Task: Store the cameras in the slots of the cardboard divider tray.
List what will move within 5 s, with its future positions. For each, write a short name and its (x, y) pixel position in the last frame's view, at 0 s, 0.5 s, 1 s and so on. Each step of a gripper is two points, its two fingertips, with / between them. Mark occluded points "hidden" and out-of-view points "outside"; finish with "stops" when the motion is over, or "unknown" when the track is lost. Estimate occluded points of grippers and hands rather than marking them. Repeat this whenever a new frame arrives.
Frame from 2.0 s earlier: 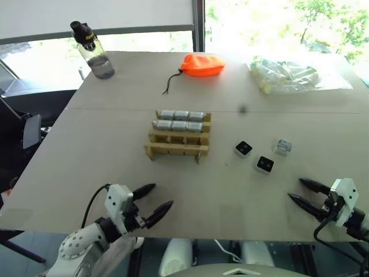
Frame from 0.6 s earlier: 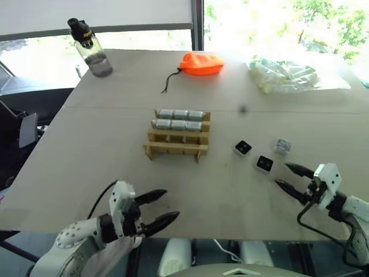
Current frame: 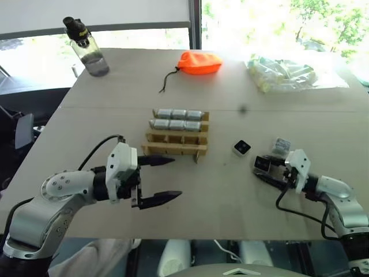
small silver cube camera: (262, 165) (259, 165) (219, 145) (207, 150) (198, 149) (179, 137) (161, 125) (161, 132) (160, 133) (162, 133) (159, 130)
left gripper: (175, 160)/(182, 192) (174, 136)/(193, 154) (197, 136)/(212, 153) (203, 141)/(209, 161) (195, 141)/(199, 158) (177, 131)/(180, 145) (158, 122)/(162, 131) (158, 125)/(161, 136) (158, 126)/(162, 136) (163, 123)/(160, 138) (167, 103)/(164, 130)
right gripper: (262, 156)/(254, 172) (259, 157)/(255, 174) (216, 134)/(217, 149) (204, 142)/(205, 153) (208, 144)/(209, 158) (223, 141)/(220, 163) (239, 137)/(231, 167) (240, 156)/(229, 182) (244, 154)/(228, 178) (245, 154)/(227, 178) (251, 152)/(232, 175)

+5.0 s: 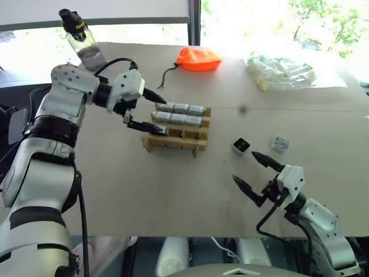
small silver cube camera: (280, 144) (280, 144) (279, 144) (278, 143) (278, 143) (256, 130) (210, 145) (197, 152) (193, 151) (191, 153) (192, 149)
left gripper: (167, 103)/(164, 130) (155, 122)/(160, 151) (157, 133)/(163, 163) (161, 142)/(166, 175) (165, 151)/(168, 186) (167, 147)/(169, 182) (183, 120)/(183, 149) (189, 132)/(185, 157) (193, 138)/(188, 158) (192, 143)/(189, 150) (194, 136)/(190, 156)
right gripper: (251, 152)/(232, 175) (284, 141)/(259, 153) (286, 141)/(264, 148) (285, 143)/(268, 146) (284, 144)/(271, 144) (263, 125)/(248, 136) (208, 137)/(212, 152) (194, 146)/(199, 157) (190, 144)/(195, 155) stops

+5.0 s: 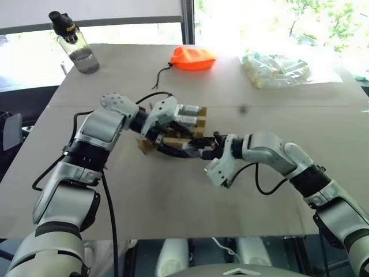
small silver cube camera: (192, 149) (188, 149) (184, 146) (181, 138) (177, 130) (176, 128) (177, 130) (175, 132) stops
small silver cube camera: hidden hidden hidden hidden (242, 145) (242, 145) (242, 145) (240, 145) (240, 145) (240, 146) (234, 145)
left gripper: (194, 136)/(190, 156) (191, 139)/(188, 156) (188, 141)/(186, 149) (184, 131)/(182, 141) (179, 122)/(178, 133) (178, 120)/(178, 131) (180, 123)/(181, 135) (189, 117)/(183, 141) (172, 132)/(174, 161) (169, 135)/(179, 163) (174, 132)/(183, 159)
right gripper: (188, 143)/(193, 155) (184, 142)/(189, 153) (190, 145)/(192, 157) (213, 151)/(206, 168) (236, 158)/(220, 178) (249, 159)/(228, 180) (251, 157)/(230, 178) (253, 160)/(232, 181) (261, 145)/(242, 160) (244, 137)/(229, 151) (235, 138)/(227, 149)

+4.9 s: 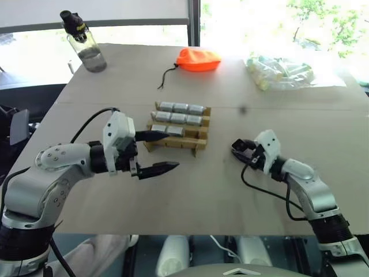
small silver cube camera: (239, 147) (211, 137) (203, 139) (196, 141) (194, 141) (196, 142) (190, 128) (188, 123) (193, 127) (193, 132) (194, 133)
left gripper: (170, 135)/(180, 163) (192, 122)/(197, 144) (194, 127)/(196, 149) (197, 131)/(196, 154) (198, 135)/(195, 149) (197, 136)/(197, 146) (190, 120)/(192, 133) (188, 114)/(190, 127) (193, 117)/(197, 131) (195, 120)/(197, 136) (198, 121)/(194, 138)
right gripper: (243, 140)/(231, 151) (206, 127)/(210, 143) (198, 131)/(202, 145) (190, 135)/(194, 147) (190, 134)/(194, 148) (199, 127)/(201, 149) (222, 137)/(213, 161) (244, 150)/(225, 170) (249, 154)/(228, 174) (247, 157)/(227, 179) (247, 156)/(227, 178)

